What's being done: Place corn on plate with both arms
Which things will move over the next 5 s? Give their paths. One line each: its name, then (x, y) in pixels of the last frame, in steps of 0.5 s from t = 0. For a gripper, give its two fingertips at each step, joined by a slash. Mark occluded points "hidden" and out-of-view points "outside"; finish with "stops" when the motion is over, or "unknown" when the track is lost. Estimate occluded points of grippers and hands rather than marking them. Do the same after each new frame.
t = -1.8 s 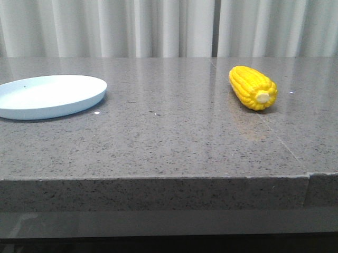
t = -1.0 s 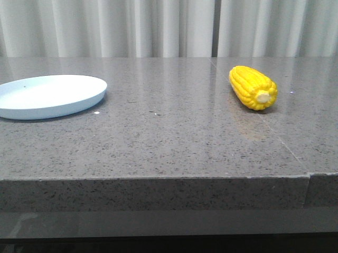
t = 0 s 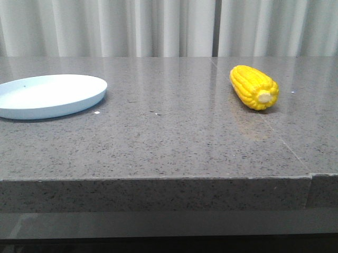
light blue plate: (48, 97) (48, 97) (48, 97) (48, 97) (48, 97) (48, 97) (52, 97) (62, 88) (102, 76) (145, 84) (146, 99)
robot's left gripper: outside outside outside outside outside outside/(22, 54) outside/(24, 72) (16, 68)/(17, 68) (71, 16)/(72, 16) (109, 58)/(109, 58) (83, 45)/(104, 42)

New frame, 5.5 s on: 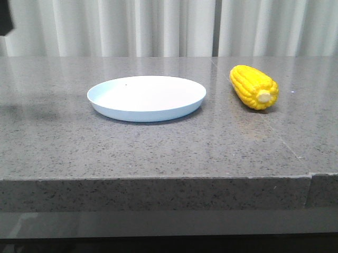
yellow corn cob: (253, 87) (253, 87) (253, 87) (253, 87) (253, 87) (253, 87) (256, 87) (235, 55) (187, 69) (156, 86) (155, 88)
robot's left gripper: outside/(8, 0) outside outside outside outside stops
robot's right gripper: outside outside outside outside outside (248, 60)/(283, 69) (241, 78)/(263, 85) (226, 49)/(249, 57) (144, 51)/(169, 62) (142, 74)/(166, 85) (144, 32)/(178, 52)

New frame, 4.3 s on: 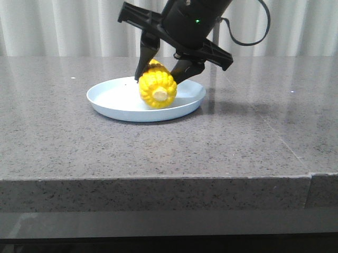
robot's right gripper: (142, 71)/(166, 82) (137, 68)/(170, 84) (189, 5)/(221, 22) (266, 9)/(266, 9) outside outside outside stops

